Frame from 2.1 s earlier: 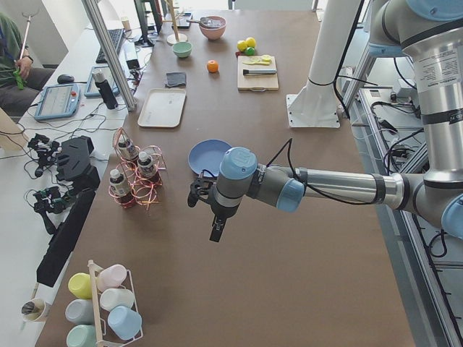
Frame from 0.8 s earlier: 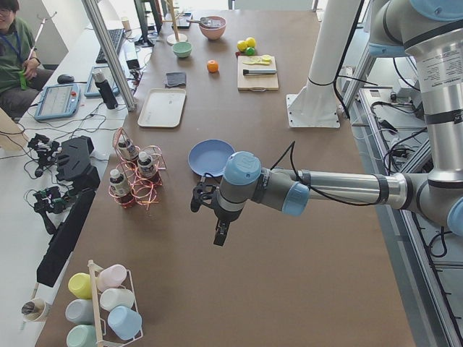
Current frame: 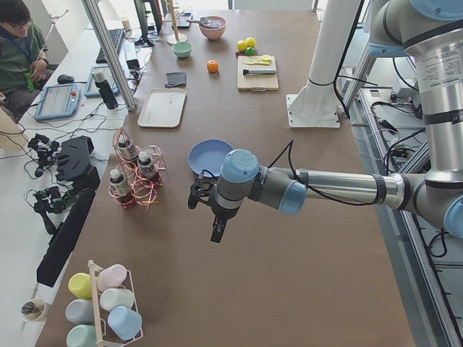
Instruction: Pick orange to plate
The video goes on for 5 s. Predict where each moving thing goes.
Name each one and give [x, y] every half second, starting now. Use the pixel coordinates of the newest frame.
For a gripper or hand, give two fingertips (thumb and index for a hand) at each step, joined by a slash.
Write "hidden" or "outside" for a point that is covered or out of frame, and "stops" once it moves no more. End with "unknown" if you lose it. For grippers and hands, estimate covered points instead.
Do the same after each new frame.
human hand on the right: [30, 69]/[32, 77] [41, 67]/[41, 75] [45, 67]/[45, 73] [48, 67]/[49, 72] [50, 66]/[51, 71] stops
human hand on the left: [5, 97]/[4, 104] [16, 95]/[18, 102] [16, 94]/[18, 101] [14, 94]/[16, 101] [12, 94]/[15, 101] stops
robot's left gripper: [215, 238]/[221, 214] [215, 235]/[221, 210] [211, 234]/[217, 209] [210, 233]/[217, 208] [209, 231]/[216, 207] [206, 217]/[212, 194] [212, 195]/[215, 175] [215, 183]/[215, 165] [212, 186]/[213, 168] [212, 183]/[213, 172] [214, 176]/[214, 175]

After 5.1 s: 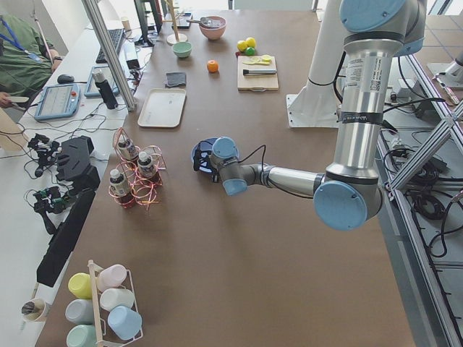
blue plate: [214, 155] [215, 132] [217, 110] [226, 99] [229, 100] [230, 103] [232, 106] stops
orange: [213, 67] [213, 67] [213, 67] [213, 67] [213, 67] [213, 67] [213, 67] [213, 67] [212, 65] [211, 62] [220, 73]
robot's left gripper: [214, 175]/[214, 174] [214, 155]/[214, 153] [216, 125]/[216, 124] [228, 113]/[228, 112] [241, 115]/[241, 114] [239, 118]/[239, 117] [234, 120]/[234, 119] [234, 126]/[232, 113] [234, 126]/[232, 111] [232, 125]/[231, 110] [214, 129]/[216, 114]
robot's right gripper: [232, 3]/outside [224, 3]/outside [217, 18]/[219, 14] [217, 38]/[219, 32] [217, 51]/[219, 44] [218, 57]/[220, 50] [216, 61]/[218, 54] [211, 66]/[212, 58] [209, 73]/[211, 65] [207, 68]/[209, 63] [207, 69]/[211, 64]

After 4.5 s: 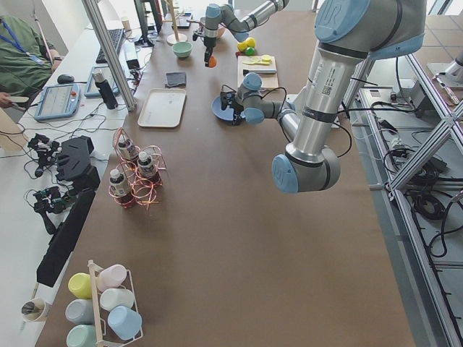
orange: [211, 62] [220, 73] [229, 83] [234, 89] hidden hidden hidden [234, 105] stops
human hand on the right: [53, 66]/[53, 71] [48, 64]/[51, 69] [43, 62]/[49, 68] [41, 63]/[48, 69] [42, 65]/[46, 72] outside outside outside outside outside [57, 61]/[58, 66]
human hand on the left: [10, 95]/[15, 103] [9, 93]/[13, 100] [8, 90]/[11, 96] [18, 86]/[21, 91] [38, 81]/[43, 85] outside outside outside outside outside outside
robot's left gripper: [232, 125]/[231, 110] [214, 129]/[216, 114] [198, 143]/[205, 128] [198, 162]/[205, 146] [201, 171]/[207, 155] [201, 174]/[207, 157] [204, 181]/[209, 164] [207, 203]/[214, 184] [214, 226]/[223, 206] [222, 244]/[230, 222] [225, 246]/[232, 222]
robot's right gripper: [207, 68]/[209, 63] [207, 69]/[211, 64] [220, 87]/[223, 82] [231, 105]/[233, 99] [231, 112]/[233, 105] [228, 110]/[230, 101] [222, 95]/[225, 86] [217, 60]/[219, 51] [215, 22]/[213, 14] [224, 5]/outside [237, 2]/outside

